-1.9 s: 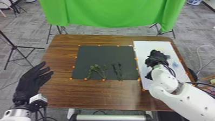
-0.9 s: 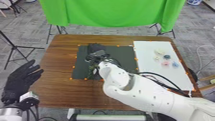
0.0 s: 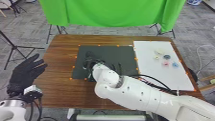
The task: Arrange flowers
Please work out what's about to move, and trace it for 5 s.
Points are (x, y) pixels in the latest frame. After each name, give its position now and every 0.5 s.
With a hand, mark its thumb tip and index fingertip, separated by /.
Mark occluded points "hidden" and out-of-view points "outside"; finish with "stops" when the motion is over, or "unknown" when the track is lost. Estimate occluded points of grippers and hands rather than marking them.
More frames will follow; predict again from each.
left black-gloved robot hand: (45, 69)/(47, 65) (47, 69)/(50, 64) (47, 69)/(50, 65) (47, 76)/(49, 72) (49, 79)/(52, 75) (52, 80)/(54, 76) (53, 81)/(55, 76) (53, 80)/(55, 76) (53, 80)/(55, 75) (51, 79)/(53, 75) (51, 77)/(53, 73)
right black-gloved robot hand: (84, 67)/(86, 63) (83, 68)/(84, 65) (83, 68)/(83, 63) (91, 61)/(94, 54) (122, 61)/(127, 55) (149, 61)/(154, 57) (161, 62)/(166, 57) (161, 64)/(164, 60) (160, 67)/(161, 63) (152, 55)/(153, 52) (131, 51)/(132, 47)

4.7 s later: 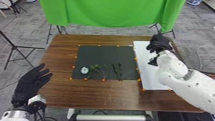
pink flower: hidden hidden (93, 53) (87, 58) (86, 61) (85, 62) (84, 65) (84, 65) (84, 65) hidden hidden
left black-gloved robot hand: (50, 79)/(52, 74) (52, 76)/(54, 72) (54, 73)/(56, 69) (56, 70)/(58, 66) (57, 68)/(59, 64) (56, 68)/(58, 63) (54, 70)/(57, 65) (52, 75)/(54, 71) (52, 77)/(55, 73) stops
right black-gloved robot hand: (148, 49)/(149, 46) (120, 52)/(121, 48) (93, 55)/(93, 51) (88, 60)/(88, 56) (86, 63)/(86, 59) (85, 63)/(85, 60) (85, 66)/(85, 62) (87, 65)/(85, 60) (84, 66)/(84, 60) (84, 67)/(84, 62) (83, 68)/(84, 63)

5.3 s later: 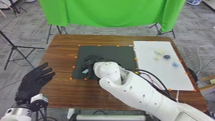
pink flower: hidden (88, 62) hidden hidden hidden hidden hidden hidden hidden (92, 62) (92, 62)
right black-gloved robot hand: (83, 69)/(84, 64) (82, 63)/(85, 57) (83, 67)/(85, 61) (82, 70)/(84, 64) (82, 70)/(84, 65) (81, 69)/(83, 64) (79, 70)/(82, 64) (81, 70)/(83, 64) (84, 63)/(86, 57) (107, 45)/(112, 38) (151, 51)/(158, 46)

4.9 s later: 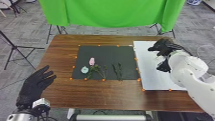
sky blue flower: hidden (175, 65) hidden hidden hidden hidden (119, 52) (110, 57) (96, 66) stops
left black-gloved robot hand: (54, 80)/(56, 76) (54, 80)/(57, 76) (54, 79)/(57, 75) (54, 79)/(57, 75) (54, 78)/(56, 74) (53, 78)/(56, 74) (52, 78)/(55, 74) (52, 77)/(55, 73) (53, 76)/(55, 72) (54, 76)/(57, 71) (54, 75)/(57, 71)
right black-gloved robot hand: (148, 50)/(155, 45) (164, 56)/(170, 52) (168, 60)/(171, 56) (171, 63)/(173, 59) (174, 66)/(174, 63) (173, 60)/(173, 56) (137, 57)/(137, 52) (111, 60)/(110, 55) (97, 68)/(95, 63) stops

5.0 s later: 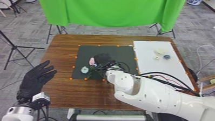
small cream flower: (157, 58) (157, 58) (157, 58) (157, 58) hidden (157, 58) hidden hidden hidden (128, 46) hidden
right black-gloved robot hand: (97, 68)/(96, 62) (97, 68)/(96, 62) (97, 68)/(96, 63) (103, 61)/(102, 55) (134, 55)/(134, 50) (155, 55)/(154, 51) (157, 58)/(156, 54) (157, 62)/(155, 57) (149, 57)/(148, 53) (128, 48)/(125, 43) (100, 59)/(98, 56)

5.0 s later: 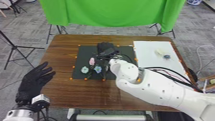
right black-gloved robot hand: (100, 59)/(98, 56) (103, 65)/(102, 60) (104, 65)/(102, 61) (103, 67)/(102, 63) (103, 67)/(101, 63) (104, 66)/(101, 63) (104, 65)/(100, 62) (124, 58)/(124, 53) (148, 53)/(150, 48) (163, 56)/(164, 52) (165, 60)/(164, 55)

